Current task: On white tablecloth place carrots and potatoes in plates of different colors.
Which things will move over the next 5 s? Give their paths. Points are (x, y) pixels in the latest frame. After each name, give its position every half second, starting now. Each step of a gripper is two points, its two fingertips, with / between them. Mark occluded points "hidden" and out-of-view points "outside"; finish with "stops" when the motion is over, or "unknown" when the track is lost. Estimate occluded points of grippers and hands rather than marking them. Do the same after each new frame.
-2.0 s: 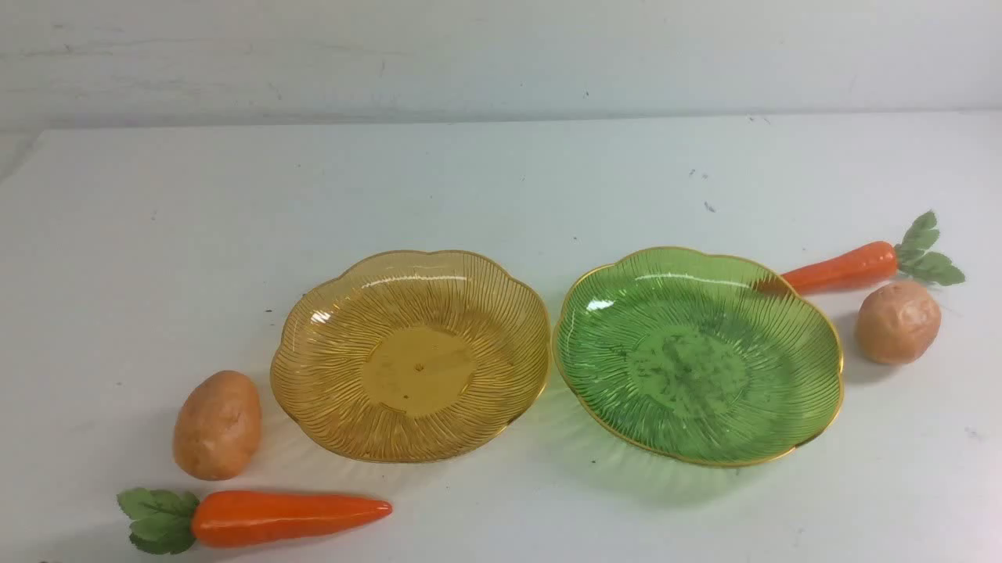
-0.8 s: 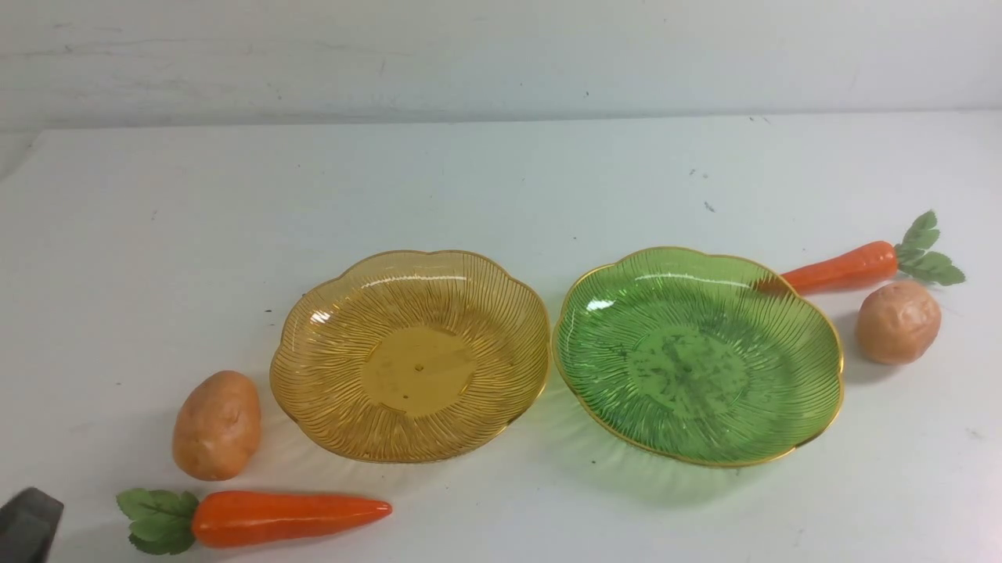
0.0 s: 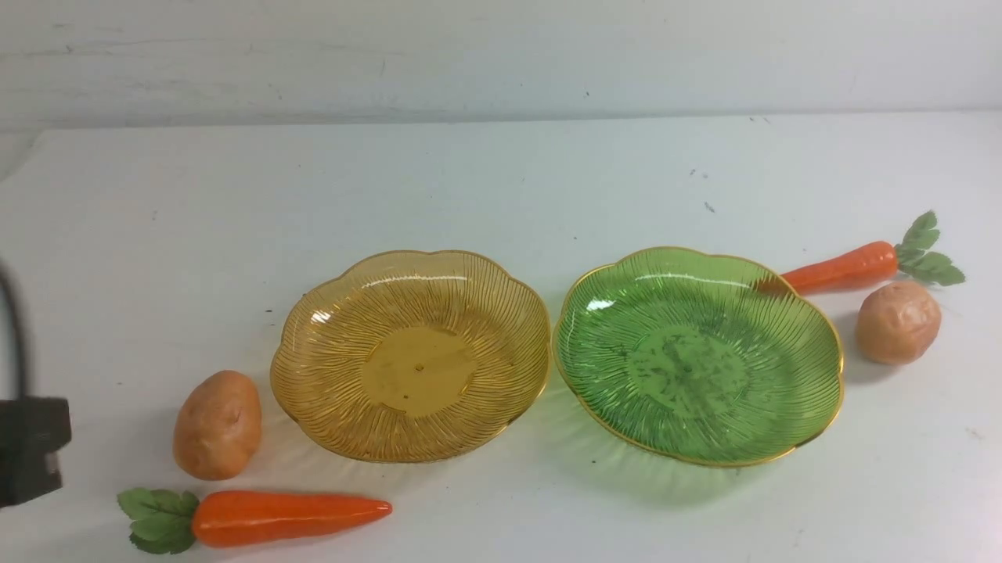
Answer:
brown potato: (218, 425) (218, 425) (218, 426) (219, 427) (285, 385) (367, 333) (396, 358) (400, 369) stops
brown potato: (897, 322) (897, 322) (897, 322) (897, 322) (897, 322) (897, 322) (897, 322) (822, 299) (728, 271) (634, 242) (536, 306)
left gripper: (31, 466)/(56, 480) (106, 425)/(138, 438) (139, 420)/(193, 437) (172, 414)/(247, 436) (245, 373)/(323, 394) (328, 323)/(404, 341) (344, 322)/(423, 345) (264, 351)/(338, 375) (163, 385)/(230, 408) (63, 419)/(122, 441) (91, 483)/(156, 497)
right gripper: outside outside outside (980, 435)/(999, 452) outside outside (919, 277)/(949, 281) (826, 266)/(871, 269) (709, 252)/(774, 253) (592, 238)/(676, 238) (495, 306)/(576, 297)

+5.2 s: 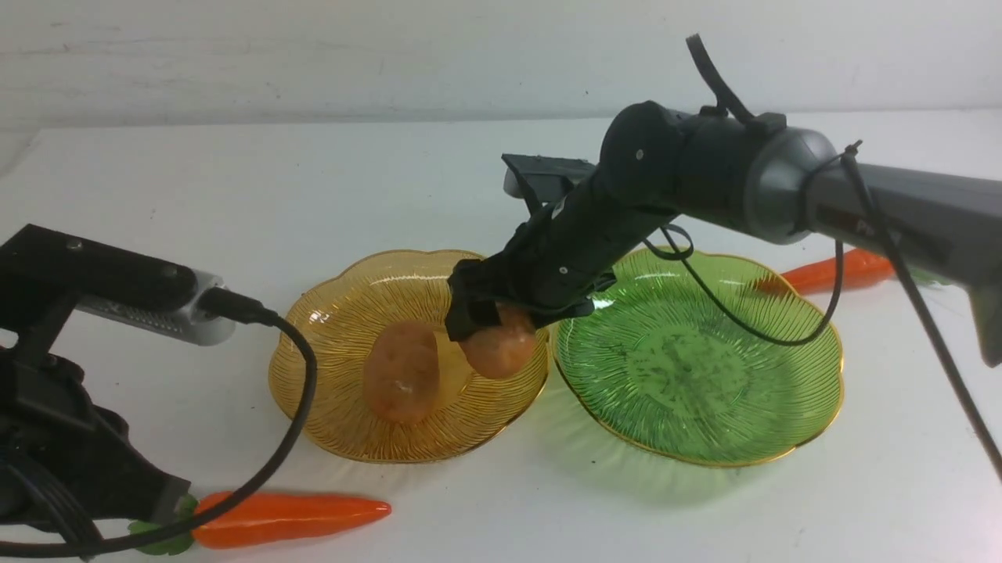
brown potato: (402, 372) (401, 372) (398, 371) (399, 368) (399, 368) (402, 358) stops
brown potato: (496, 332) (498, 338) (473, 354) (478, 368) (476, 368) (477, 359) (479, 348) stops
orange carrot with green leaves: (250, 518) (250, 518) (250, 518) (250, 518) (248, 523) (280, 495) (424, 407) (640, 331) (703, 363) (698, 368) (683, 365)
amber translucent plate: (412, 355) (412, 355) (412, 355) (412, 355) (412, 355) (414, 348) (416, 336) stops
left gripper: (102, 508)/(169, 519) (113, 508)/(182, 524) (116, 512)/(188, 521) (156, 517)/(231, 512) (241, 492)/(292, 533) (284, 465)/(333, 508) (419, 367)/(475, 398) (619, 288)/(675, 309) (620, 287)/(683, 305) (583, 221)/(635, 243) (559, 171)/(601, 196)
right gripper: (456, 333)/(535, 321) (462, 338)/(540, 326) (467, 329)/(543, 318) (531, 263)/(602, 246) (658, 198)/(723, 189) (772, 181)/(847, 185) (847, 142)/(914, 152) outside (985, 191)/(1000, 194) (929, 208)/(967, 228) (864, 235)/(912, 268)

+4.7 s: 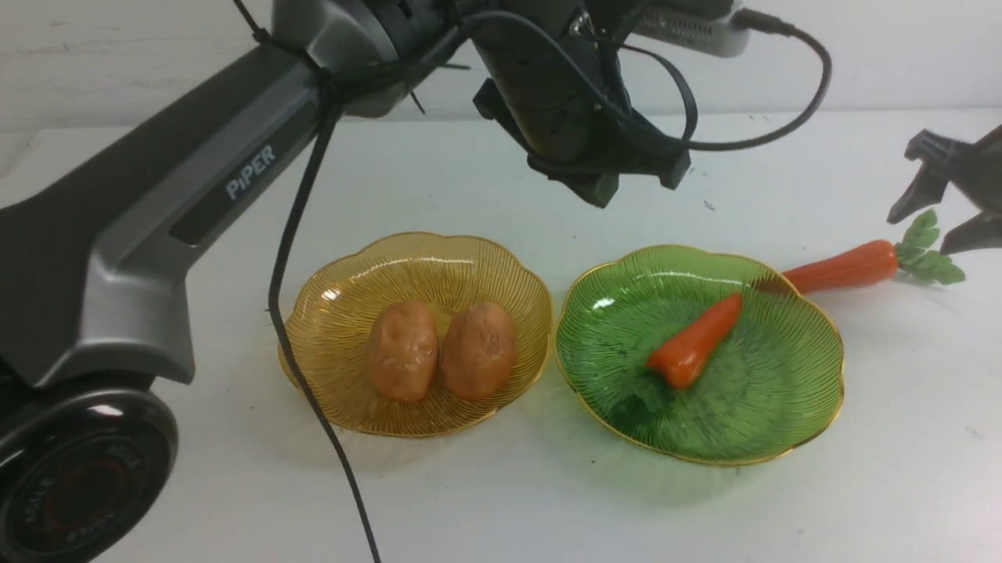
orange carrot with green leaves: (867, 264) (866, 262) (867, 252) (874, 208) (824, 263) (741, 379) (737, 364) (734, 352) stops
left gripper: (559, 177)/(601, 203) (559, 169)/(601, 194) (541, 170)/(583, 193) (449, 174)/(493, 191) (277, 238)/(338, 250) (83, 324)/(155, 328) (37, 309)/(72, 295) outside outside outside outside
right gripper: (892, 219)/(944, 250) (854, 241)/(899, 273) (850, 232)/(892, 260) (850, 182)/(904, 199) (799, 225)/(867, 235) (722, 335)/(802, 342) outside outside outside outside outside

